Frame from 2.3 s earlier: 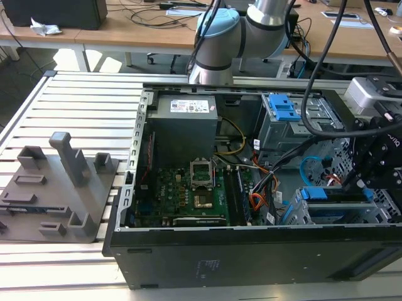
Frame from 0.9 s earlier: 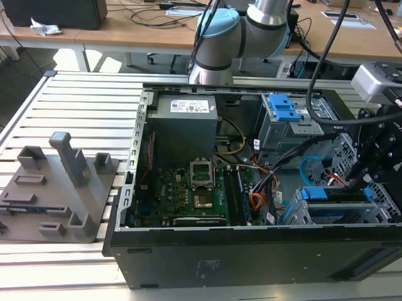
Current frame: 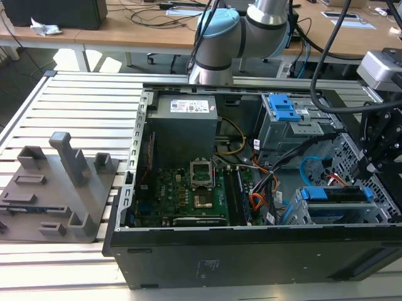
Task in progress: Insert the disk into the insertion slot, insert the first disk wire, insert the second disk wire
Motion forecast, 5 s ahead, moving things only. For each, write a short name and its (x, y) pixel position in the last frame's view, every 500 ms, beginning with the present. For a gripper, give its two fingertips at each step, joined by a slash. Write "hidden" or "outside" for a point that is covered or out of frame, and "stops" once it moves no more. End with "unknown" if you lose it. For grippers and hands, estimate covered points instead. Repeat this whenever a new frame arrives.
gripper: (363, 175)/(363, 175) (363, 175)/(363, 175) (357, 175)/(357, 175) (355, 175)/(355, 175) (355, 175)/(355, 175) (355, 175)/(355, 175) (352, 170)/(358, 181) (349, 165)/(355, 176) (347, 163)/(353, 173) (350, 158)/(357, 168) (351, 157)/(358, 167)

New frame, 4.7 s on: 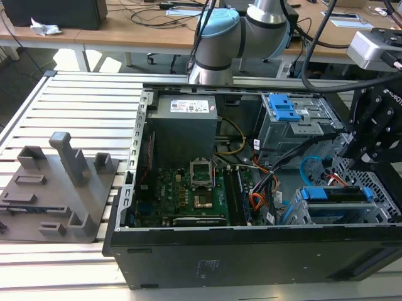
gripper: (351, 157)/(358, 167) (351, 158)/(358, 168) (347, 155)/(354, 166) (337, 153)/(344, 162) (325, 155)/(332, 164) (322, 157)/(330, 166) (322, 159)/(330, 168) (322, 160)/(329, 169) (324, 163)/(327, 166) (325, 163)/(327, 166) (328, 170)/(331, 173)

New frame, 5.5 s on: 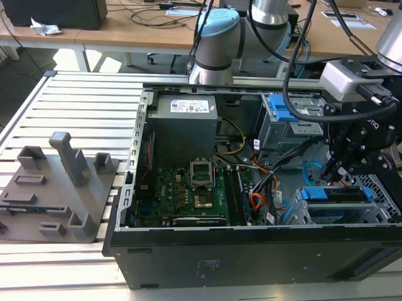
blue SATA cable with black connector: (315, 172) (316, 174) (316, 175) (317, 175) (317, 174) (318, 175) (318, 175) (320, 175) (321, 175) stops
gripper: (331, 176)/(334, 179) (333, 179)/(335, 183) (333, 181)/(336, 185) (332, 181)/(334, 184) (331, 181)/(333, 184) (331, 181)/(332, 185) (331, 183)/(333, 186) (335, 183)/(337, 186) (339, 183)/(340, 187) stops

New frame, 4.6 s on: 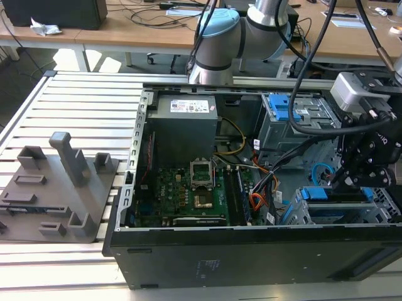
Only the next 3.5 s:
gripper: (341, 184)/(343, 188) (340, 186)/(342, 189) (340, 187)/(342, 191) (340, 188)/(341, 191) (340, 184)/(344, 192) (349, 176)/(350, 179) (356, 168)/(357, 168) (357, 167)/(357, 168)

